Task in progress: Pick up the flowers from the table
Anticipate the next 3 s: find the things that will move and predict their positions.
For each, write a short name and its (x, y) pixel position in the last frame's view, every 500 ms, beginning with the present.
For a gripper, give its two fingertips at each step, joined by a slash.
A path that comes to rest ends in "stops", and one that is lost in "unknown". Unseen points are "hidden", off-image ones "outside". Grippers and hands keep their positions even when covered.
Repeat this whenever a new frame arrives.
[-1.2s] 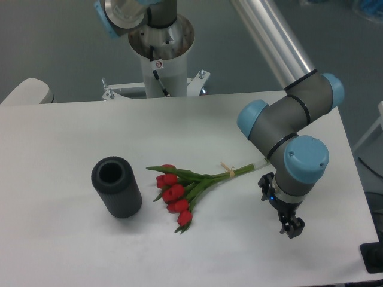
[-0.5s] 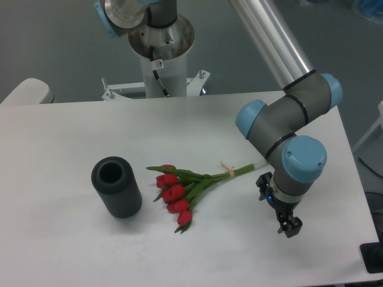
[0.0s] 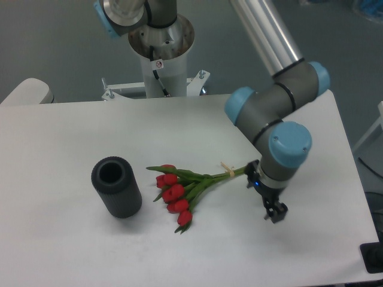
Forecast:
bouquet of red tulips: (196, 187) (196, 187) (196, 187) (196, 187) (211, 195) (229, 209) (238, 218)
gripper: (268, 216)/(251, 187) (234, 193)/(219, 167) (213, 191)/(197, 167) (207, 187)/(202, 181) (224, 192)/(222, 189) (238, 205)/(237, 203) (254, 218)/(253, 216)

